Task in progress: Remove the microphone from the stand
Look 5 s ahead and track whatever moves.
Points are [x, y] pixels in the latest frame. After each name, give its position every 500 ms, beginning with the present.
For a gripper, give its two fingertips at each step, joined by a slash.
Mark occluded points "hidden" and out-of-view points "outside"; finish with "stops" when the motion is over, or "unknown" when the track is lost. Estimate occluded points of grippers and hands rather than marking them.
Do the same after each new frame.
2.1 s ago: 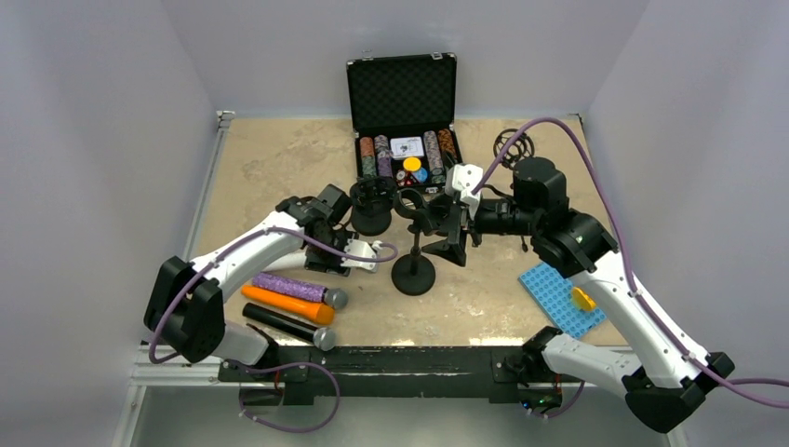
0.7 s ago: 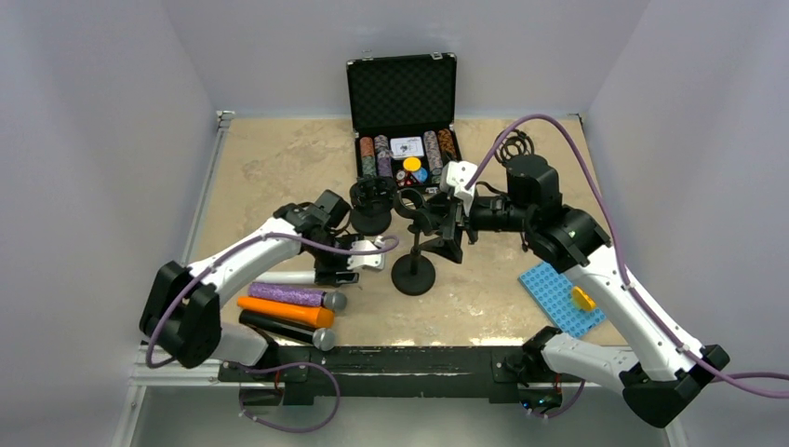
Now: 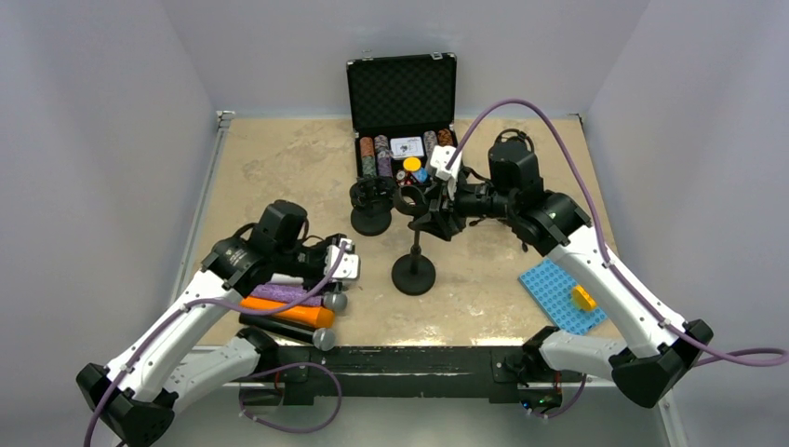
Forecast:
black round-base microphone stand: [414, 246] [422, 247] [429, 249] [432, 258] [418, 264] [415, 267] [413, 263] [407, 259] [408, 266] [411, 264] [413, 262]
robot's left gripper: [350, 262]/[348, 288] [379, 247]/[378, 271] [398, 244]/[395, 268] [378, 255]/[373, 279] [384, 261]/[382, 285] [411, 253]/[413, 278] [423, 274]/[423, 282] [407, 254]/[410, 263] [401, 246]/[402, 280] [412, 269]/[411, 276] [409, 258]/[413, 272]
robot's right gripper: [413, 224]/[420, 200] [430, 229]/[437, 207] [445, 239]/[449, 216] [446, 248]/[448, 225] [428, 245]/[429, 223] [432, 251]/[433, 228] [440, 261]/[442, 236] [443, 244]/[453, 232] [453, 267]/[458, 245] [458, 270]/[460, 246] [456, 251]/[467, 242]

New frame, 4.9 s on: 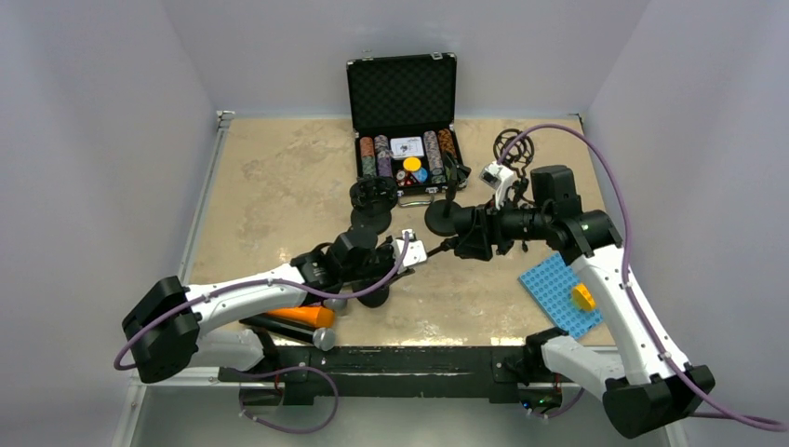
black round-base microphone stand: [413, 262] [415, 277] [417, 275] [420, 270] [424, 272] [426, 270] [429, 261] [432, 268] [435, 271] [430, 261] [437, 264]
robot's left gripper: [410, 260]/[413, 269] [407, 260]/[407, 288] [419, 283]/[418, 291] [412, 266]/[416, 286] [422, 265]/[420, 292] [429, 274]/[429, 278] [419, 255]/[423, 280] [421, 259]/[418, 286] [432, 272]/[430, 279] [418, 259]/[420, 276] [432, 259]/[429, 286]
robot's right gripper: [456, 252]/[467, 243] [467, 274]/[472, 254] [469, 279]/[474, 257] [465, 267]/[475, 258] [475, 275]/[482, 259] [479, 278]/[485, 260] [471, 259]/[482, 251] [480, 272]/[487, 253] [484, 279]/[488, 259] [470, 257]/[481, 249] [478, 272]/[484, 253]

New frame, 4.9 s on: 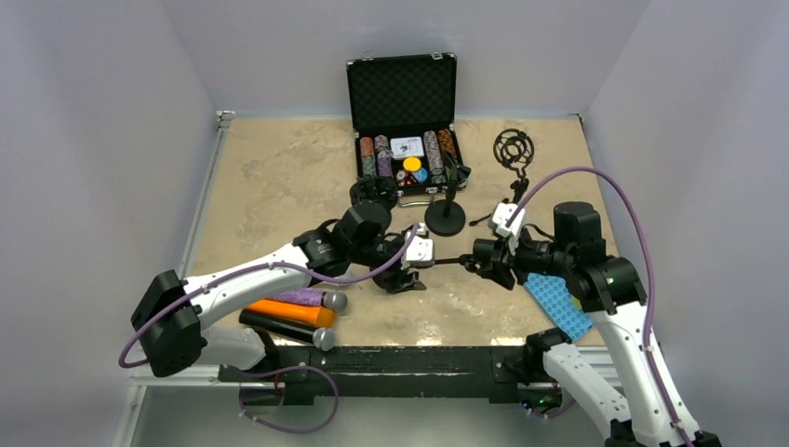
black round-base microphone stand: [438, 263] [435, 271] [441, 263] [447, 249] [444, 254] [440, 261] [434, 265] stops
robot's left gripper: [427, 259]/[425, 287] [436, 271]/[430, 291] [439, 262]/[439, 272] [447, 244]/[454, 268] [416, 237]/[425, 276] [388, 246]/[394, 289] [366, 255]/[373, 297] [357, 254]/[369, 294] [358, 251]/[370, 290] [355, 247]/[369, 284] [349, 224]/[361, 266]
robot's right gripper: [477, 269]/[484, 252] [481, 280]/[485, 259] [473, 255]/[482, 241] [467, 229]/[477, 215] [464, 239]/[472, 223] [447, 244]/[454, 227] [439, 249]/[443, 231] [438, 255]/[442, 237] [440, 266]/[446, 242] [446, 224]/[466, 188] [480, 187]/[518, 171]

